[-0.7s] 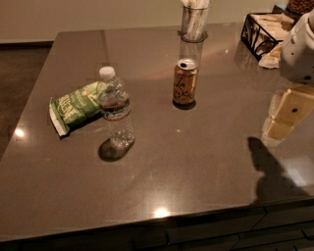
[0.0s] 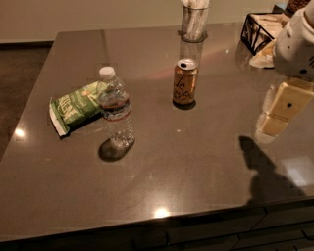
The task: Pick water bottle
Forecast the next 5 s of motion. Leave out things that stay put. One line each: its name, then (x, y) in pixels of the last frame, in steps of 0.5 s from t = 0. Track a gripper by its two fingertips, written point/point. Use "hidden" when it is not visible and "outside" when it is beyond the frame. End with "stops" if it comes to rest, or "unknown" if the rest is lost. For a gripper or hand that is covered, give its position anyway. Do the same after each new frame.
clear plastic water bottle: (116, 111) (116, 111) (116, 111) (116, 111) (116, 111) (116, 111) (116, 111) (116, 111) (114, 112) (115, 108) (129, 92)
robot gripper: (262, 139)/(266, 106) (225, 136)/(231, 105) (189, 133)/(195, 103) (156, 131)/(165, 102) (136, 129)/(145, 101) (117, 128)/(126, 101) (100, 128)/(111, 101) (95, 128)/(105, 102) (94, 121)/(102, 103) (100, 109)/(105, 97) (115, 91)/(119, 80)

